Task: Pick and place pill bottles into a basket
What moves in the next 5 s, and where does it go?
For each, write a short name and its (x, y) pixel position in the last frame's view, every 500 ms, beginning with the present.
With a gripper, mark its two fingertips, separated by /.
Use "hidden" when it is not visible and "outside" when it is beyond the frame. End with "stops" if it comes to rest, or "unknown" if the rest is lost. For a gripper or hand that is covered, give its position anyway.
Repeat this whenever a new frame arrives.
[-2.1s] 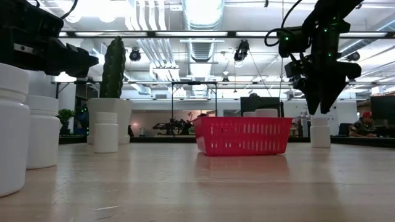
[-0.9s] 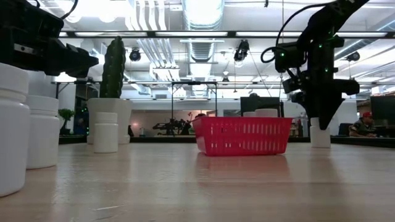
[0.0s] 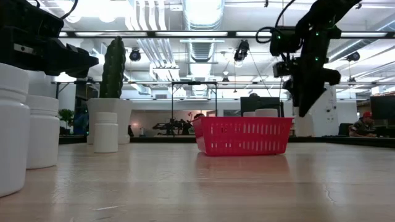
white pill bottle: (304, 121) (282, 102) (264, 73) (243, 78) (240, 92) (241, 107) (245, 112) (249, 116) (251, 120) (252, 128) (252, 131)
robot's right gripper: (300, 116)/(296, 116) (280, 96)/(275, 97) (266, 61)/(259, 64) (246, 67)/(237, 69) (240, 83)/(231, 85) (241, 97)/(232, 98) (248, 103)/(238, 105) (250, 107)/(240, 108) (250, 106)/(239, 108) (252, 107)/(239, 108) (244, 98)/(232, 100)

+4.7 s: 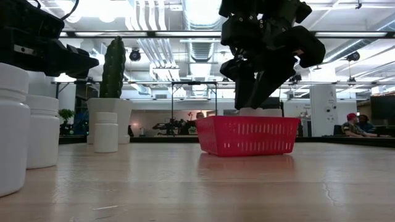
robot's left gripper: (96, 64)/(96, 64) (96, 64)/(96, 64) (96, 64)/(96, 64) (99, 32)/(99, 32) (99, 31)/(99, 31) (99, 29)/(99, 29) (99, 30)/(99, 30) (100, 30)/(100, 30) (100, 30)/(100, 30) (103, 36)/(103, 36) (103, 37)/(103, 37)
robot's right gripper: (251, 107)/(239, 108) (234, 91)/(223, 92) (203, 69)/(198, 71) (195, 66)/(193, 67) (207, 47)/(206, 48) (247, 13)/(246, 14) (276, 2)/(275, 3) (304, 1)/(303, 2) (318, 10)/(316, 11) (323, 16)/(321, 17) (322, 24)/(320, 25)

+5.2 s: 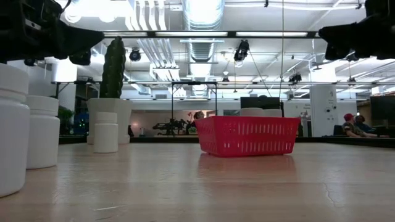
robot's left gripper: (104, 38)/(104, 38) (108, 44)/(108, 44) (123, 51)/(119, 49) (139, 62)/(129, 53) (144, 72)/(132, 62) (143, 89)/(130, 82) (142, 109)/(127, 106) (138, 110)/(123, 106) (129, 113)/(113, 109) (127, 114)/(111, 110) (127, 115)/(110, 112)
robot's right gripper: (321, 32)/(319, 32) (315, 55)/(314, 55) (315, 56)/(314, 56) (315, 58)/(313, 58) (315, 59)/(313, 59) (314, 60)/(313, 60) (314, 62)/(313, 62) stops

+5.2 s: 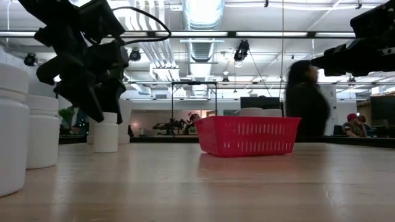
white pill bottle: (106, 133) (106, 133) (106, 133) (106, 133) (106, 133) (106, 132) (121, 111) (153, 86) (187, 80) (202, 72) (212, 86)
robot's left gripper: (123, 118)/(107, 116) (122, 121)/(107, 119) (118, 146)/(101, 149) (128, 137)/(114, 139) (123, 138)/(108, 140) (119, 139)/(112, 140) (136, 114)/(129, 113) (168, 96)/(161, 94) (201, 85)/(195, 83) (215, 75)/(208, 73) (227, 94)/(220, 94)

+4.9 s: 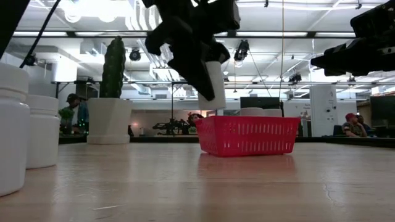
white pill bottle: (211, 86) (217, 88) (220, 90) (222, 90) (225, 90) (225, 90) (224, 95) (223, 111) (222, 127) (222, 130) (222, 130)
robot's left gripper: (223, 93)/(216, 93) (232, 94)/(225, 94) (232, 95)/(225, 95) (233, 97)/(226, 97) (236, 96)/(229, 96) (238, 95)/(231, 95) (234, 98)/(228, 98) (232, 100)/(226, 101) (227, 109)/(218, 111) (230, 104)/(222, 105) (212, 74)/(201, 70)

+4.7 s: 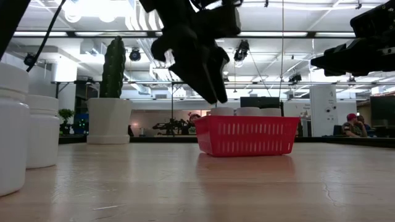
white pill bottle: (9, 129) (9, 129) (9, 129) (9, 129) (9, 129) (9, 129) (9, 129) (7, 129) (6, 129) (30, 124) (103, 98)
robot's left gripper: (226, 94)/(217, 94) (192, 72)/(177, 66) (141, 51)/(99, 34) (95, 12)/outside (55, 23)/outside (64, 35)/outside (57, 89)/outside (48, 103)/outside (24, 102)/outside (74, 104)/(13, 97) (148, 84)/(121, 79)

